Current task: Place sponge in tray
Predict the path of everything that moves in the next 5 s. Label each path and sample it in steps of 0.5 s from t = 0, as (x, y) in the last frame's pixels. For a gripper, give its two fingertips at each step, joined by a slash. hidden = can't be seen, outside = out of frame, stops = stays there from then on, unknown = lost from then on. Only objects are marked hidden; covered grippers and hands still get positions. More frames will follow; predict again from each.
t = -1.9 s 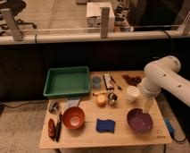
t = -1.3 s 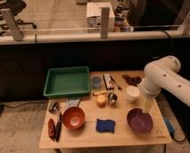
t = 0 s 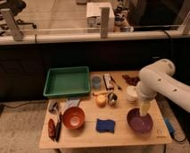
robot's right gripper: (142, 115)/(134, 93) (136, 119)/(127, 97) (129, 123)/(118, 101) (123, 126)/(112, 104) (119, 129)/(107, 108) (116, 131)/(104, 110) (113, 132)/(102, 112) (112, 133)/(102, 113) (112, 134)/(101, 115) (110, 135)/(101, 117) (109, 135)/(100, 119)

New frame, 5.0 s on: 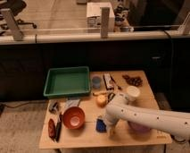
blue sponge: (105, 126) (106, 128) (105, 128) (105, 128) (104, 127) (102, 124) (99, 122) (96, 120) (92, 118) (90, 117) (87, 116)
robot's right gripper: (109, 135)/(100, 119) (107, 133)/(101, 122) (105, 131)/(102, 124) (104, 129)/(101, 124) (102, 126)/(101, 123) (100, 122)/(99, 120) (97, 120)/(96, 118) (93, 118)/(92, 116) (89, 116)/(88, 115) (87, 115)/(86, 114) (84, 115)/(82, 113)

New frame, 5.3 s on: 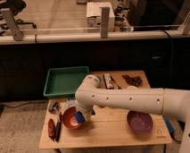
blue sponge: (85, 115) (82, 114) (80, 114) (79, 115) (78, 115) (77, 115) (76, 115) (74, 109) (72, 100) (70, 93) (67, 88)
robot's right gripper: (82, 114)/(81, 112) (80, 114)/(77, 111) (79, 115)/(76, 112) (78, 116)/(74, 113) (77, 117)/(73, 113) (76, 117)/(72, 114) (75, 117)/(71, 114) (72, 108)/(71, 107) (70, 100)/(69, 100) (67, 93)/(66, 92) (66, 88)/(65, 87)

